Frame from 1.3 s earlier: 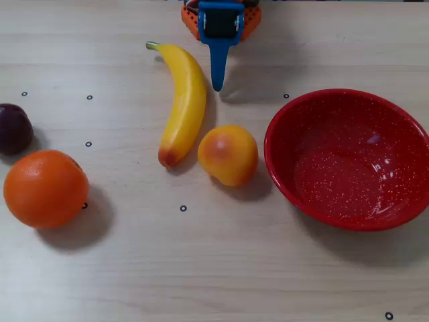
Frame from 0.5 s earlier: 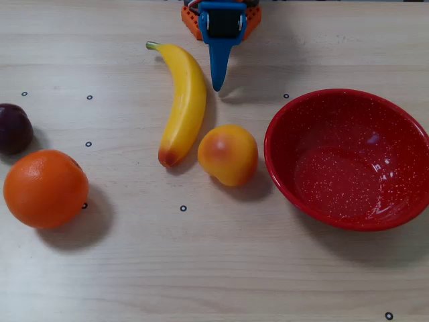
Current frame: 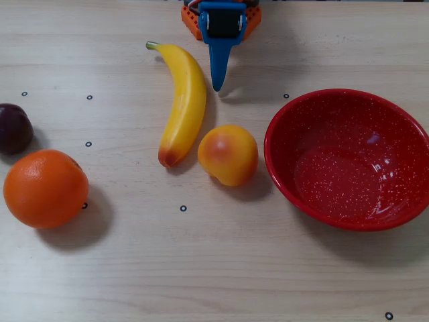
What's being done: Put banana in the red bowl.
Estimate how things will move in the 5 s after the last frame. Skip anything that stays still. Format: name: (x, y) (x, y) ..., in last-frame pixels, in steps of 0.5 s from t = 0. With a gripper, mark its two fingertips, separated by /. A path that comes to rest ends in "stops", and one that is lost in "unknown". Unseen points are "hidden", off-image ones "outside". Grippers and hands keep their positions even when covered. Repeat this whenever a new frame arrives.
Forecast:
blue robot gripper: (217, 91)/(218, 89) (218, 90)/(219, 89) (220, 89)/(220, 88) (221, 85)/(221, 83) (213, 66)/(214, 65) (204, 50)/(207, 51) (182, 51)/(199, 55) (163, 53)/(203, 59) (152, 77)/(210, 78) (147, 95)/(212, 91) (164, 92)/(226, 86)

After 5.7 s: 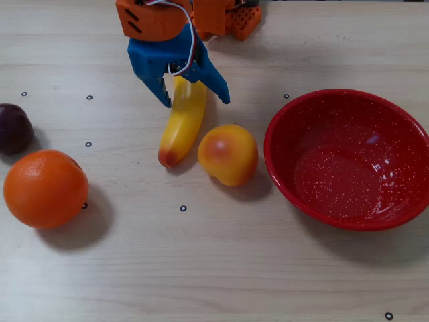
yellow banana: (186, 105) (186, 105) (185, 105) (184, 104) (183, 101) (182, 97) (183, 87) (183, 80) (195, 78) (225, 64) (282, 40)
blue robot gripper: (170, 107)/(227, 103) (169, 113)/(226, 108) (167, 117)/(220, 111) (166, 116)/(211, 113) (167, 111)/(209, 109) (169, 106)/(206, 105) (170, 97)/(207, 96) (168, 90)/(210, 97) (177, 87)/(223, 100) (205, 68)/(258, 89) (255, 37)/(319, 65)

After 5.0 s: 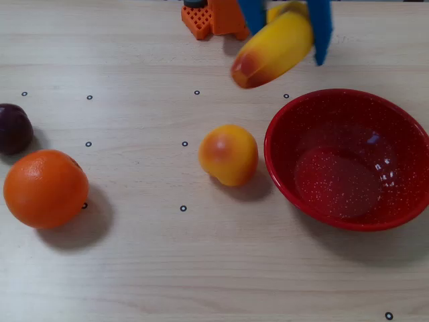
yellow banana: (282, 40) (330, 75) (355, 121) (358, 134) (362, 146) (365, 159) (350, 163) stops
blue robot gripper: (255, 37)/(319, 65) (308, 76)/(368, 99) (334, 122)/(391, 146) (338, 138)/(393, 157) (343, 154)/(396, 169) (347, 170)/(398, 181) (325, 179)/(382, 192) (321, 180)/(391, 194) (327, 173)/(396, 181) (313, 135)/(351, 138) (298, 97)/(306, 95)

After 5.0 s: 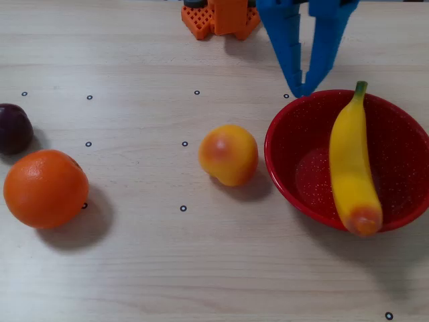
blue robot gripper: (298, 97)/(306, 95) (255, 93)/(261, 92) (237, 99)/(241, 99) (225, 100)/(227, 99) (220, 99)/(221, 98) (217, 94)/(219, 93) (219, 91)/(220, 90) (218, 91)/(219, 89) (218, 91)/(218, 89) (215, 90)/(216, 89) (213, 90)/(214, 89)

